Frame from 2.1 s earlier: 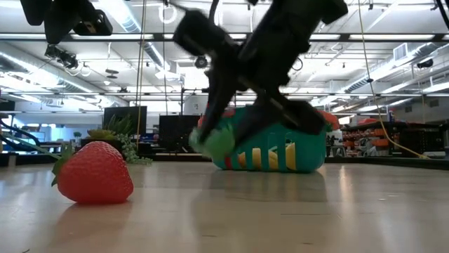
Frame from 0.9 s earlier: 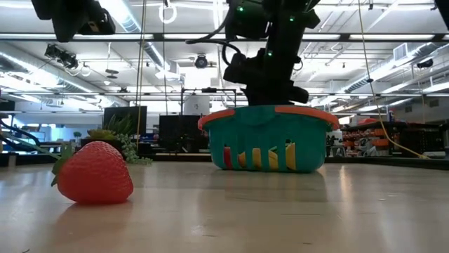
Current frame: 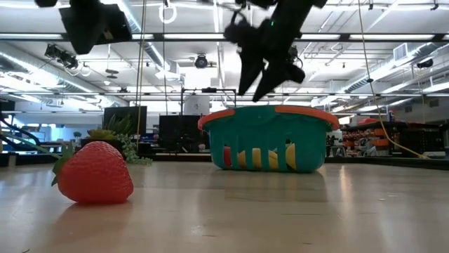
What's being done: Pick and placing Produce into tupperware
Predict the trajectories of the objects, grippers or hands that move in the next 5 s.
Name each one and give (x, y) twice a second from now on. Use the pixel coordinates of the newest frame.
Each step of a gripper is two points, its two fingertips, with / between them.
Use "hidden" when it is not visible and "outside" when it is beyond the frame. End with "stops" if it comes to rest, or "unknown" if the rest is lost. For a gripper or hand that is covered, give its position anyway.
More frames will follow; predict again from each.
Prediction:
red toy strawberry: (93, 173) (93, 173) (93, 173) (107, 171) (117, 169) (117, 169) (119, 169) (120, 169) (163, 133) (216, 89) (265, 52)
robot's left gripper: (82, 49)/(51, 7) (98, 70)/(62, 7) (81, 157)/(62, 132) (99, 169)/(86, 152) (121, 167)/(108, 153) (135, 166)/(127, 150) (131, 184)/(126, 176) (131, 185)/(126, 178) (128, 185)/(125, 180) (166, 155)/(173, 143) (269, 64)/(282, 45)
robot's right gripper: (242, 98)/(254, 103) (244, 57)/(257, 67) (257, 32)/(267, 46) (258, 30)/(268, 44) (258, 31)/(268, 44) (257, 31)/(268, 45) (258, 32)/(268, 45) (257, 33)/(268, 46) (257, 33)/(268, 46) (262, 23)/(272, 36) outside

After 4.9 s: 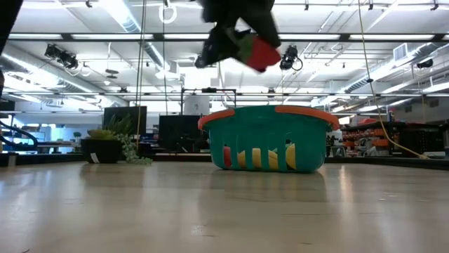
red toy strawberry: (259, 53) (255, 85) hidden hidden (240, 155) stops
robot's left gripper: (262, 70)/(274, 48) (255, 90)/(266, 81) (256, 128)/(270, 120) (256, 109)/(271, 96) outside outside outside outside outside (97, 11)/outside (118, 41)/(114, 23)
robot's right gripper: outside outside (295, 4)/(303, 12) (299, 2)/(306, 10) outside outside outside outside outside (332, 4)/(330, 17) (330, 40)/(329, 52)

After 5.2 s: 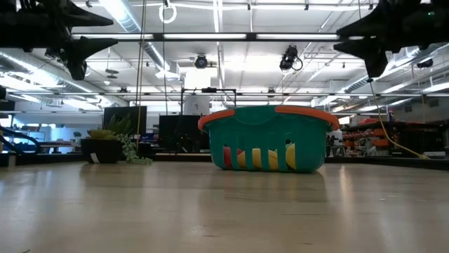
robot's left gripper: (118, 42)/(114, 25) (118, 46)/(115, 31) (119, 47)/(116, 31) (119, 48)/(116, 33) (118, 59)/(116, 45) (121, 68)/(117, 54) stops
robot's right gripper: (335, 35)/(333, 48) (359, 21)/(354, 34) (355, 23)/(350, 36) (351, 43)/(346, 56) (351, 52)/(347, 64) stops

